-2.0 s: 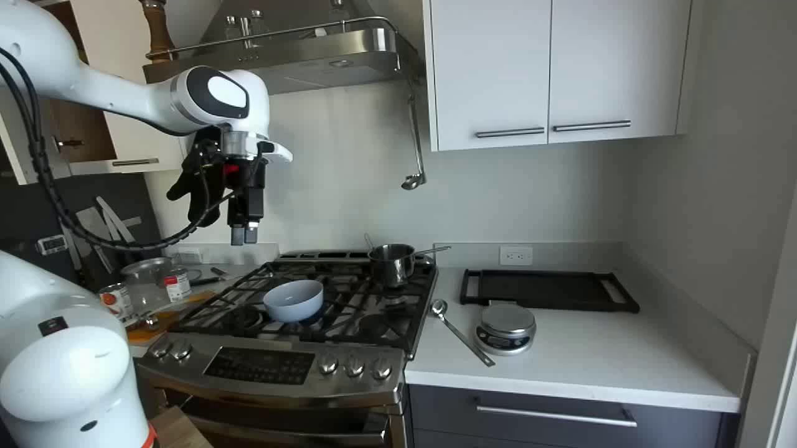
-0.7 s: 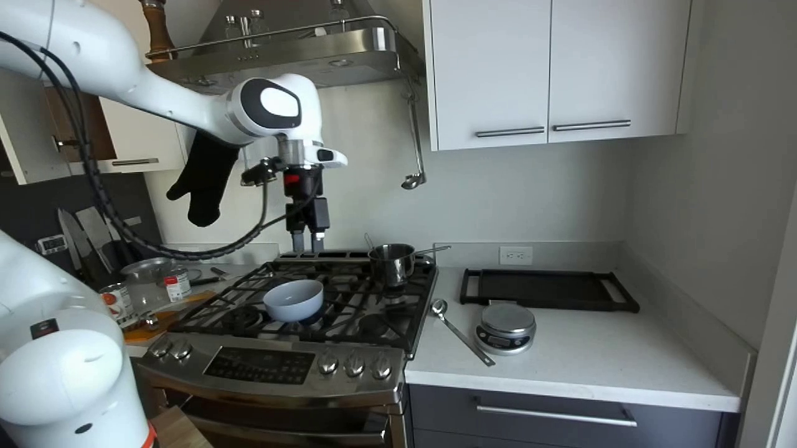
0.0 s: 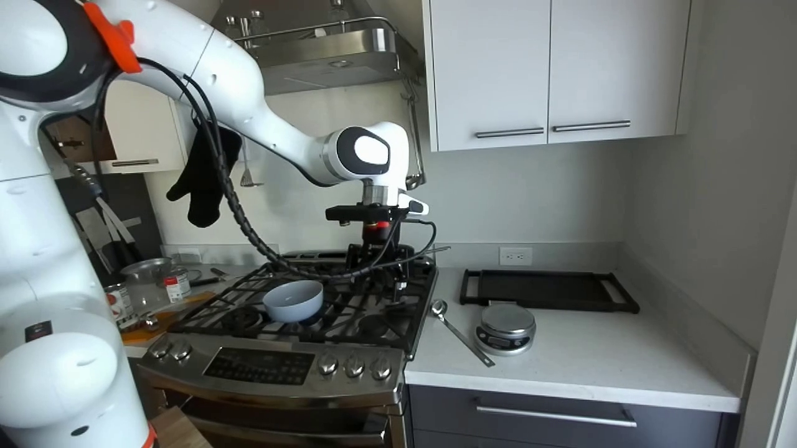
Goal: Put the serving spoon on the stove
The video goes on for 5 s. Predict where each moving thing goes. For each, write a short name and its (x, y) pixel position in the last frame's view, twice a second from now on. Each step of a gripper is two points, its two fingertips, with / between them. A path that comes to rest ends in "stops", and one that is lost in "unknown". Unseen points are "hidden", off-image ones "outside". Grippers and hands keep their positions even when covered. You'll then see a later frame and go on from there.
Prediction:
gripper: (396, 302)/(360, 297) (395, 296)/(359, 292) (406, 300)/(367, 296) (414, 303)/(378, 302) (422, 296)/(389, 297) (423, 294)/(390, 296) (441, 299)/(412, 306) (451, 313)/(426, 322) (455, 315)/(433, 326) (455, 318)/(442, 325) (451, 323)/(444, 327)

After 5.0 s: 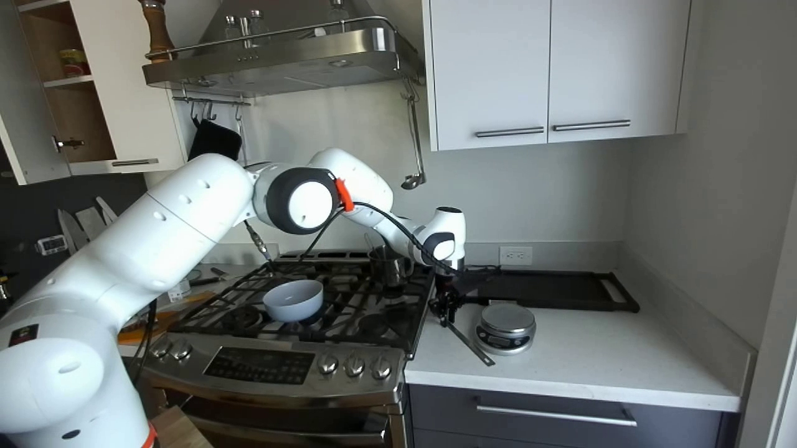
metal serving spoon: (462, 332) (463, 332) (463, 333) (467, 331) (464, 327) (458, 323) (453, 318) (450, 327) stops
gripper: (451, 323)/(444, 327) (452, 325)/(446, 328) (454, 323)/(445, 329) (451, 325)/(448, 327) (452, 325)/(448, 327) (451, 328)/(446, 329) (447, 311)/(442, 312) (437, 282)/(432, 284) (430, 278)/(426, 280) (435, 285)/(430, 287) (440, 290)/(420, 293)

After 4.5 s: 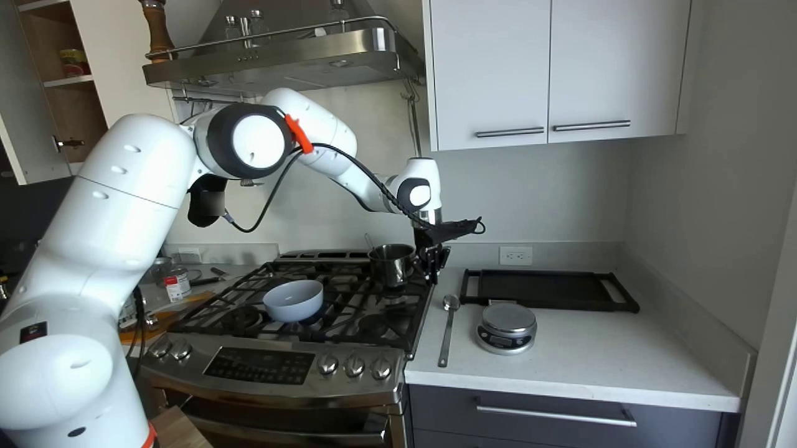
metal serving spoon: (448, 329) (448, 329) (448, 329) (448, 329) (448, 329) (448, 329) (450, 326) (451, 324) (451, 322) (441, 317) (432, 309)
gripper: (434, 285)/(430, 287) (440, 290)/(421, 293) (447, 286)/(419, 284) (449, 287)/(421, 283) (450, 297)/(425, 287) (445, 306)/(427, 289) (450, 308)/(438, 291) (450, 303)/(445, 295) stops

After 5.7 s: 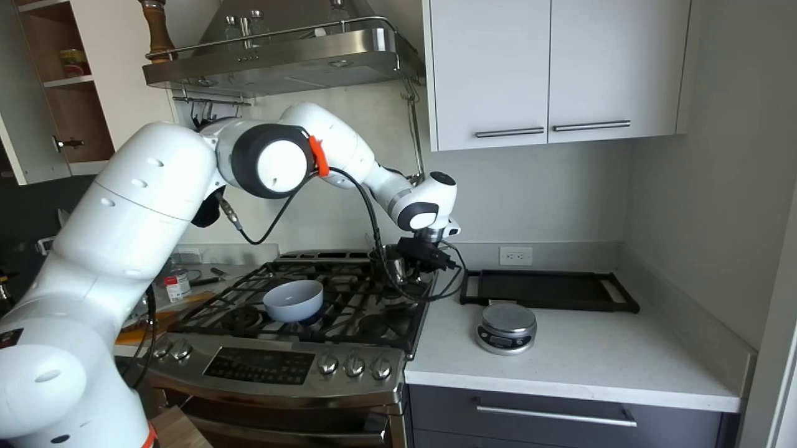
metal serving spoon: (412, 292) (403, 284) (395, 292) (385, 307) (386, 319) (395, 320) (402, 320) (402, 320) (401, 316) stops
gripper: (416, 279)/(415, 278) (386, 277)/(384, 276) (383, 279)/(381, 278) (355, 282)/(353, 281) (358, 292)/(357, 291) (372, 295)/(371, 294) (382, 297)/(381, 296) (385, 297)/(382, 295) (390, 296)/(380, 289) (394, 294)/(376, 278) (391, 290)/(373, 274)

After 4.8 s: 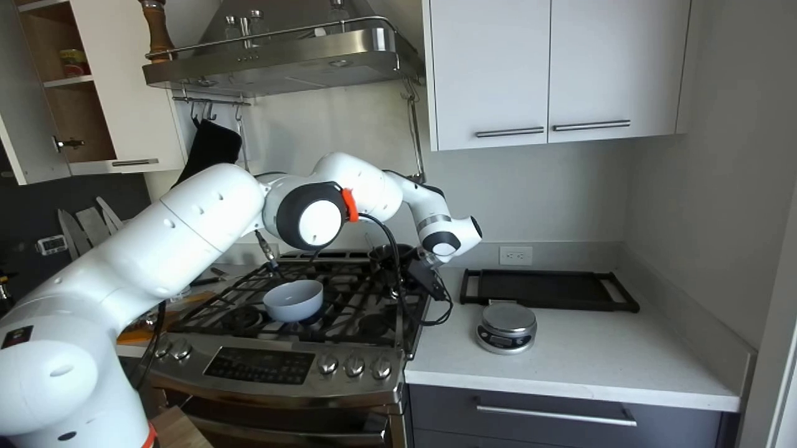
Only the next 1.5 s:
gripper: (392, 291)/(374, 276) (391, 288)/(372, 272) (382, 282)/(365, 263) (392, 273)/(367, 254)

